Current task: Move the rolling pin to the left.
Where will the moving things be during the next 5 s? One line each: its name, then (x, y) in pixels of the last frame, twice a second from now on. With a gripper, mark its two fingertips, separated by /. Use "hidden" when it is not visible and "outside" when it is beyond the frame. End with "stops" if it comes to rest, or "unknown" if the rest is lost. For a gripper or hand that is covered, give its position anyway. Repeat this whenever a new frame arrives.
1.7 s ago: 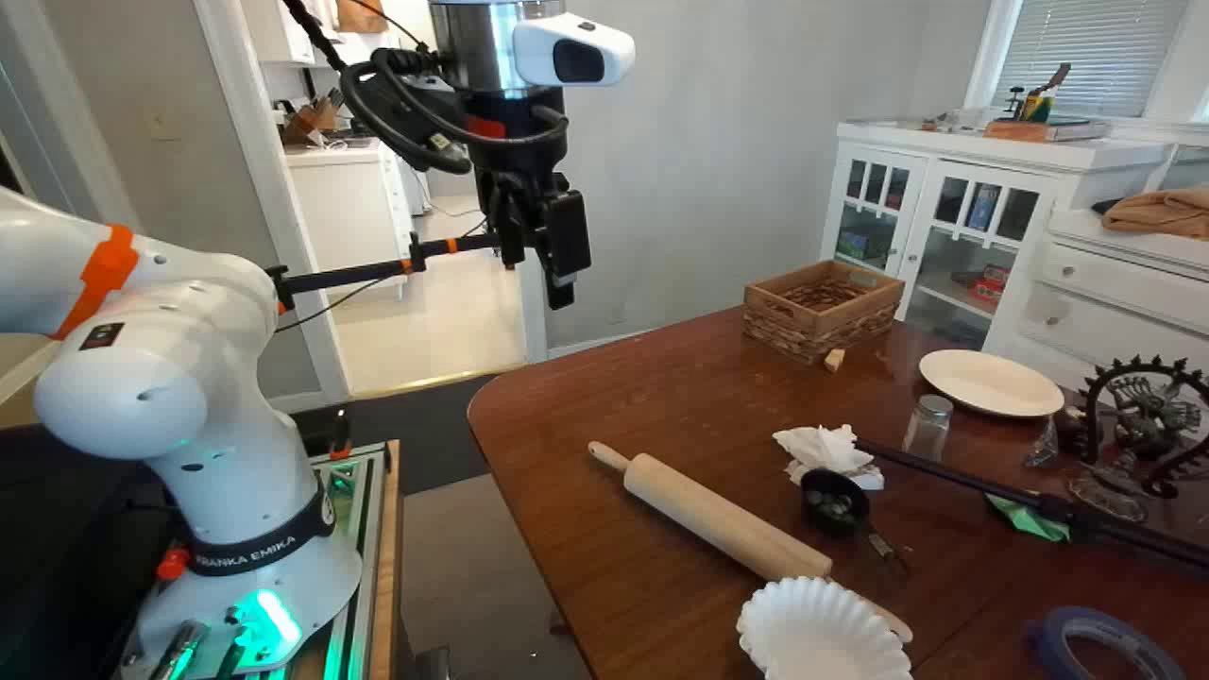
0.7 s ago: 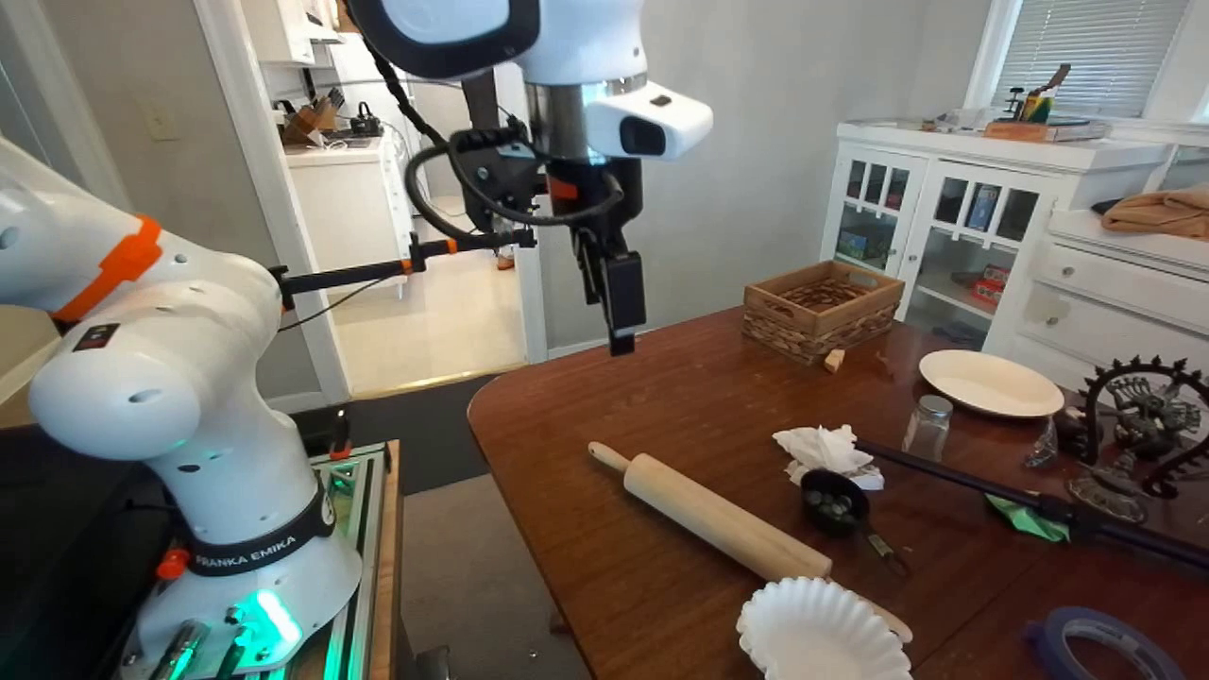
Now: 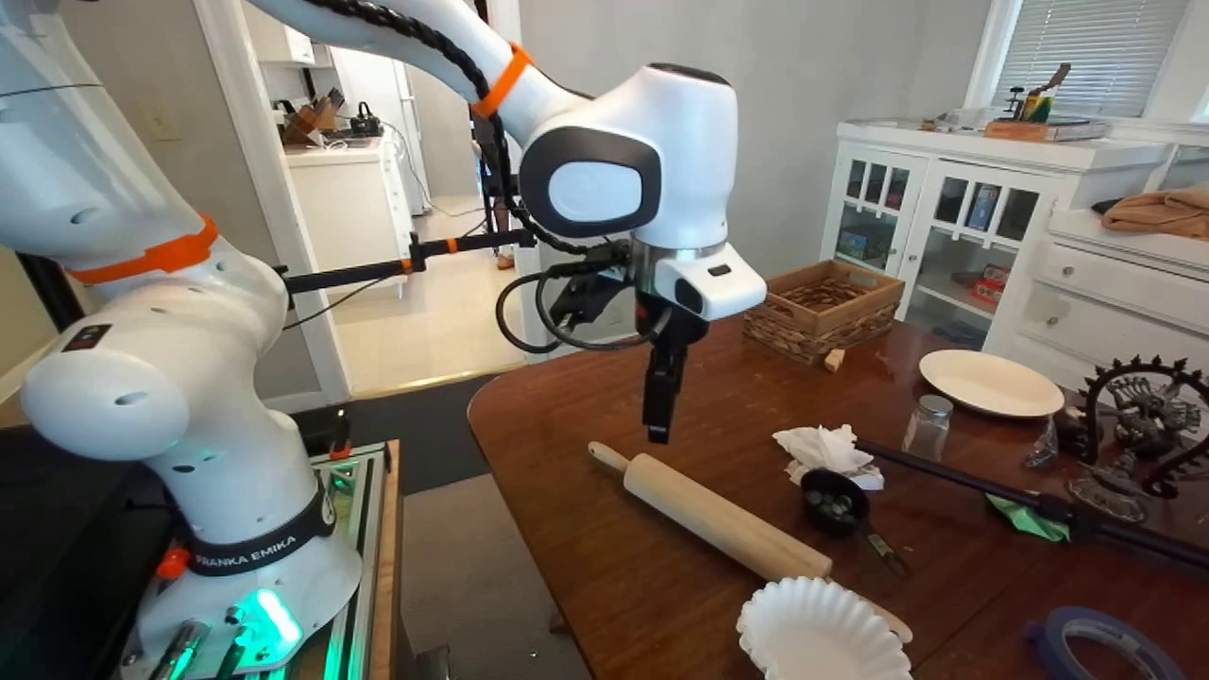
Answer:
gripper: (660, 441)/(670, 393) (657, 470)/(685, 424) (662, 477)/(696, 433) (667, 505)/(709, 466) (672, 520)/(714, 480) (678, 523)/(718, 483) (690, 529)/(727, 488) (700, 535)/(735, 494) (702, 540)/(735, 499) (707, 543)/(733, 511) (709, 541)/(731, 514)

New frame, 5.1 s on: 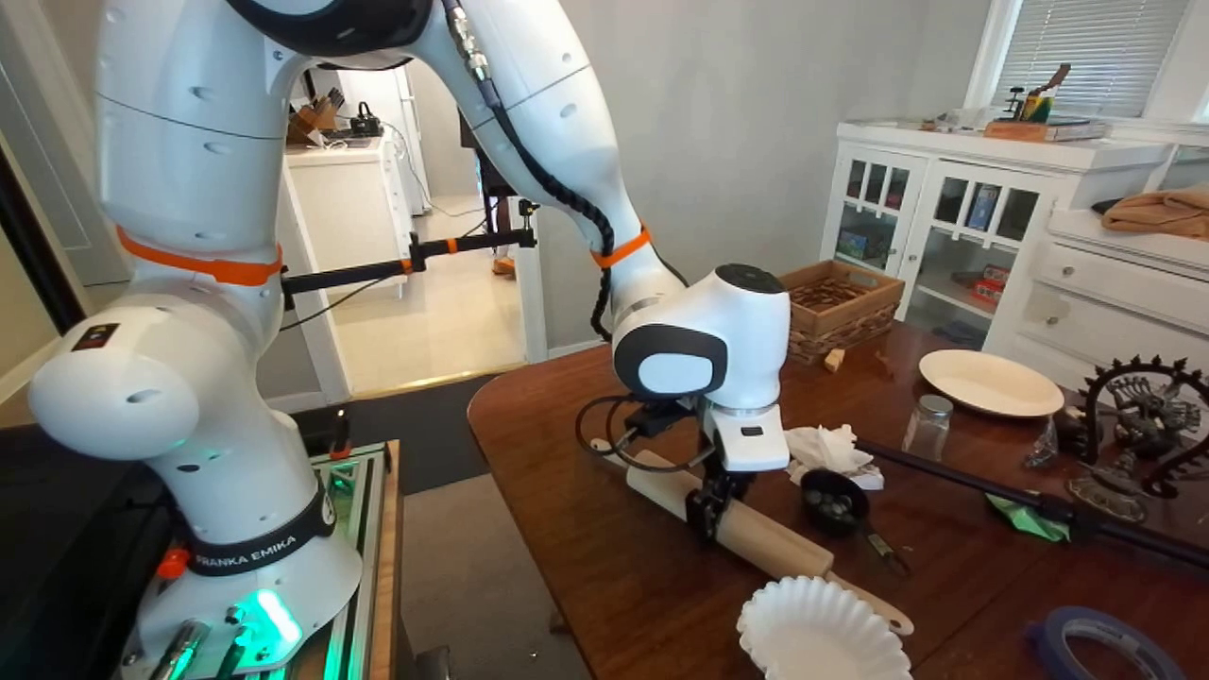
wooden rolling pin: (729, 521) (715, 518) (702, 495) (690, 467) (677, 428) (661, 394) (654, 382) (654, 381) (661, 389) (699, 388) (726, 391)
gripper: (709, 541)/(731, 514) (694, 536)/(718, 510) (683, 509)/(704, 482) (678, 494)/(689, 467) (680, 449)/(678, 424) (670, 415)/(659, 395) (665, 397)/(651, 380) (666, 397)/(652, 380) (675, 404)/(659, 388) (724, 402)/(702, 388) (744, 403)/(721, 390)

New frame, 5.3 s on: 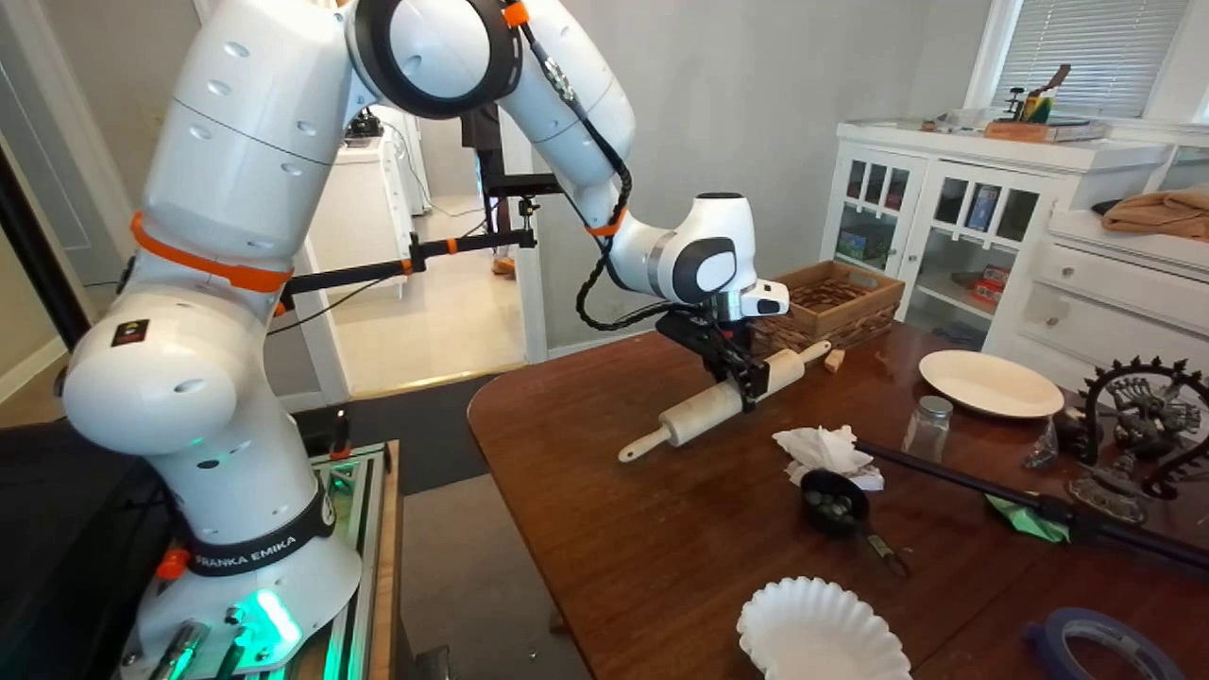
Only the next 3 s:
gripper: (749, 410)/(726, 396) (751, 418)/(728, 404) (751, 421)/(728, 407) (746, 424)/(724, 409) (746, 424)/(721, 408) (752, 393)/(719, 371) (720, 357)/(694, 329)

